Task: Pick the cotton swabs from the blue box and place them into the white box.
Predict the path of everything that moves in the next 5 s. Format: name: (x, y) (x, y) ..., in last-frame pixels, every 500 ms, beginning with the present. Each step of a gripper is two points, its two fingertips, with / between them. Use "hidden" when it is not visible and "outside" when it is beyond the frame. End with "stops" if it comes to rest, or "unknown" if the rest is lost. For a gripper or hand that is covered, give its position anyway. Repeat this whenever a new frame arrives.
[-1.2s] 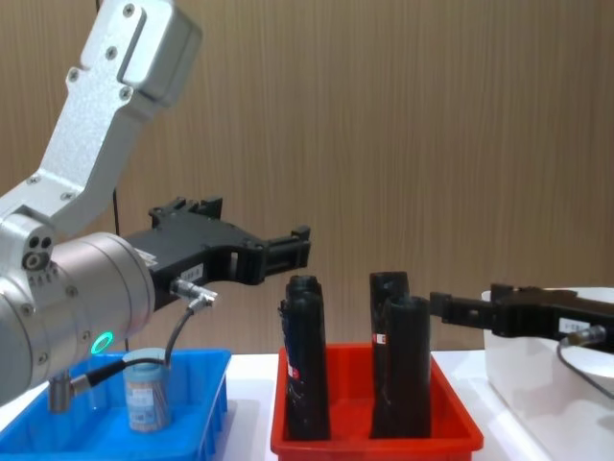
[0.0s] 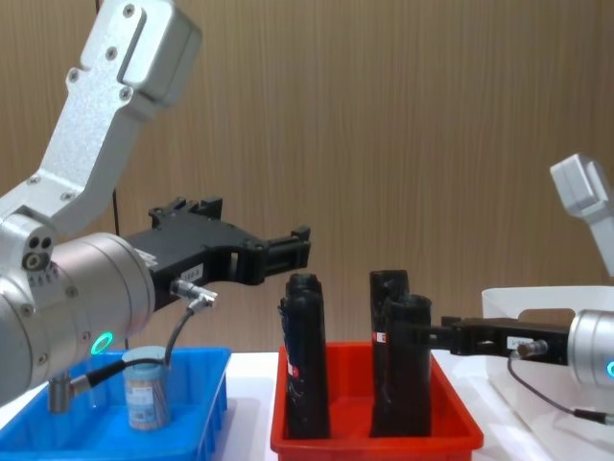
black garbage bag roll: (405, 373) (405, 373) (405, 373) (402, 372) (399, 339) (418, 259) (460, 197) (522, 176) (580, 211) (607, 284) (612, 374)
right gripper: (400, 336)/(399, 313) (378, 335)/(387, 313) (372, 336)/(378, 317) (378, 330)/(383, 319) (379, 293)/(385, 284) (400, 212)/(405, 206) (441, 150)/(449, 146) (500, 132)/(513, 129) (553, 168)/(568, 163) (588, 208)/(585, 200) (612, 245)/(580, 233)

